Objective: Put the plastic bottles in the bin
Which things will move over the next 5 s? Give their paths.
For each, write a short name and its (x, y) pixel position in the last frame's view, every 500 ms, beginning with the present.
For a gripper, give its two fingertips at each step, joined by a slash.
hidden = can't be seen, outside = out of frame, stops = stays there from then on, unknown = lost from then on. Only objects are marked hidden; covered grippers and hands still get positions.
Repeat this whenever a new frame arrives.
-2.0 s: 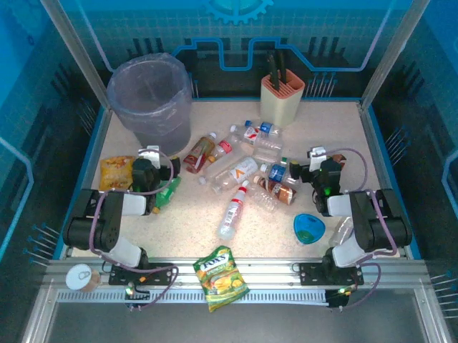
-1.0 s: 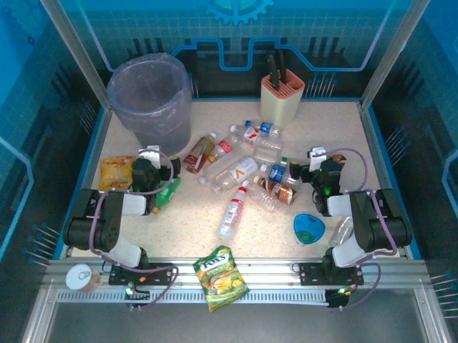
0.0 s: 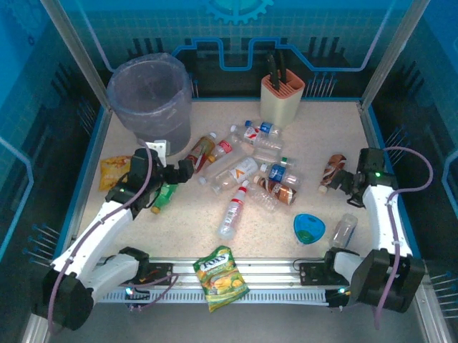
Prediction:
clear bottle with blue cap: (342, 232) (342, 232) (342, 232) (342, 232) (342, 232) (340, 230) (343, 208) (323, 174) (277, 152) (258, 145) (252, 138)
robot's left gripper: (165, 164)/(189, 163) (181, 160)/(203, 159) (183, 162)/(205, 160) (185, 152)/(207, 151) (190, 149)/(212, 151) (191, 150)/(212, 152) (194, 151)/(214, 151) (222, 150)/(237, 153) (253, 153)/(267, 161) (250, 155)/(267, 163) (252, 156)/(263, 161)
robot's right gripper: (338, 185)/(363, 200) (337, 200)/(359, 216) (340, 203)/(355, 214) (342, 196)/(364, 214) (339, 209)/(361, 226) (339, 216)/(355, 229) (347, 185)/(359, 196) (334, 145)/(346, 153) (270, 137)/(278, 144) (264, 132)/(271, 140) (263, 131)/(270, 140)

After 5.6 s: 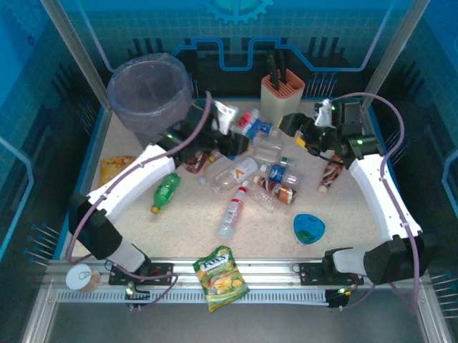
clear bottle with blue cap: (245, 130) (211, 114) (183, 102) (155, 91) hidden hidden hidden hidden hidden hidden hidden
brown coffee bottle: (332, 172) (332, 172) (332, 172) (332, 172) (332, 172) (332, 172) (332, 172) (332, 171) (332, 166) (323, 158) (276, 164)
robot's left gripper: (236, 138)/(248, 143) (158, 77)/(171, 75) (145, 84)/(158, 82) (151, 104)/(163, 103) (148, 106)/(169, 105) (138, 90)/(164, 90) (164, 119)/(190, 123) (200, 171)/(222, 171) (211, 168)/(232, 169) (229, 161)/(248, 163) (252, 164)/(269, 169)
robot's right gripper: (279, 126)/(295, 140) (291, 157)/(312, 168) (311, 161)/(332, 175) (323, 164)/(342, 180) (325, 165)/(344, 181) (333, 159)/(351, 176) (332, 147)/(348, 163) (329, 151)/(341, 163) (334, 148)/(343, 156) (333, 130)/(341, 138) (271, 141)/(278, 148)

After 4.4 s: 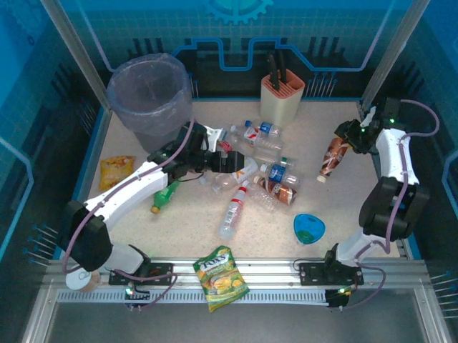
brown coffee bottle: (333, 157) (280, 164) (262, 166) (261, 168) (236, 134) (170, 85) (147, 70) (159, 91) (162, 94) hidden hidden
robot's left gripper: (225, 162)/(244, 163) (250, 163)/(267, 168) (259, 169)/(273, 173) (260, 169)/(270, 172) (240, 141)/(250, 143) (156, 88)/(168, 85) (140, 72)/(153, 70) (156, 100)/(167, 99) (155, 107)/(172, 106) (145, 95)/(170, 95) (125, 85)/(158, 89)
robot's right gripper: (336, 135)/(345, 143) (278, 136)/(286, 143) (262, 142)/(268, 149) (260, 139)/(270, 149) (290, 138)/(305, 152) (294, 157)/(312, 168) (297, 158)/(317, 168) (298, 160)/(319, 170) (299, 162)/(320, 171) (298, 163)/(319, 172) (295, 157)/(315, 165)

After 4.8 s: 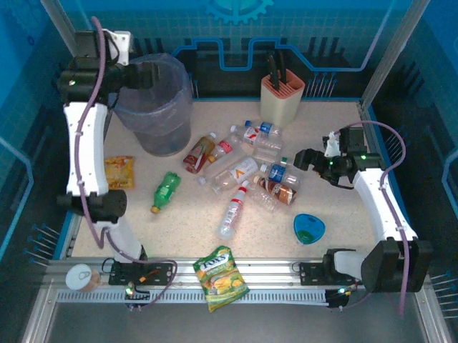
green bottle with yellow cap: (165, 191) (165, 191) (166, 192) (167, 192) (171, 193) (179, 182) (174, 139) (163, 103) (152, 67) (162, 89) hidden
robot's left gripper: (122, 71)/(153, 73) (163, 136)/(190, 141) (158, 183)/(184, 181) (155, 190)/(180, 186) (163, 190)/(179, 187) (173, 178)/(187, 177) (167, 133)/(182, 134) (130, 78)/(144, 76) (144, 62)/(156, 61) (160, 96)/(170, 95) (155, 101)/(177, 100)
robot's right gripper: (296, 163)/(316, 173) (289, 146)/(309, 147) (275, 146)/(293, 142) (287, 156)/(307, 156) (291, 158)/(311, 161) (296, 153)/(316, 159) (296, 157)/(315, 163) (295, 168)/(313, 174) (295, 172)/(314, 178) (296, 173)/(315, 180) (293, 172)/(313, 173)

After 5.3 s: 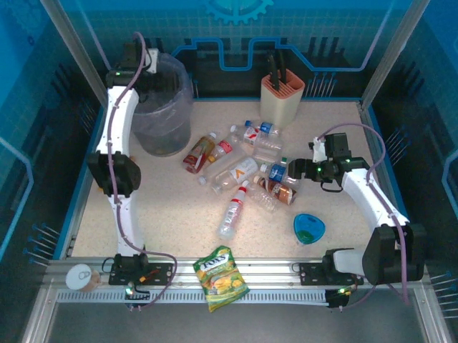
clear bottle with red cap: (233, 214) (233, 214) (233, 214) (232, 213) (230, 207) (229, 201) (197, 148) (157, 82) (155, 77) hidden hidden
robot's left gripper: (149, 83)/(174, 83) (140, 67)/(171, 69) (200, 159)/(224, 167) (222, 210)/(242, 217) (225, 217)/(237, 221) (223, 210)/(234, 216) (191, 149)/(199, 152) (148, 85)/(157, 84) (152, 92)/(163, 91) (149, 95)/(170, 94) (138, 84)/(165, 83)
robot's right gripper: (291, 171)/(312, 173) (290, 165)/(312, 171) (290, 163)/(311, 173) (290, 162)/(311, 172) (290, 162)/(311, 172) (288, 163)/(308, 172) (285, 164)/(305, 172) (282, 165)/(302, 172) (283, 169)/(303, 176) (286, 172)/(307, 174) (277, 165)/(296, 162)

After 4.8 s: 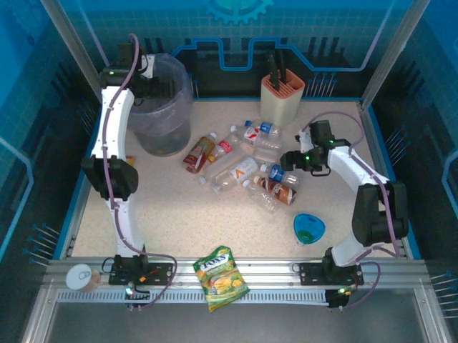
blue-label bottle with white cap: (282, 175) (282, 175) (283, 175) (284, 173) (278, 163) (250, 160) (241, 158) (204, 111) (167, 73) (148, 66) (154, 77)
robot's left gripper: (146, 92)/(170, 91) (145, 101)/(172, 101) (184, 167)/(204, 163) (200, 169)/(219, 165) (214, 165)/(231, 158) (233, 156)/(245, 149) (235, 158)/(244, 153) (225, 136)/(234, 132) (154, 68)/(167, 63) (137, 59)/(151, 54) (153, 91)/(166, 86)
robot's right gripper: (284, 166)/(303, 166) (280, 176)/(300, 171) (280, 179)/(296, 175) (279, 183)/(293, 179) (275, 165)/(287, 162) (242, 168)/(250, 165) (235, 165)/(243, 162) (255, 154)/(270, 149) (274, 176)/(296, 173) (279, 179)/(301, 176) (278, 192)/(299, 180)

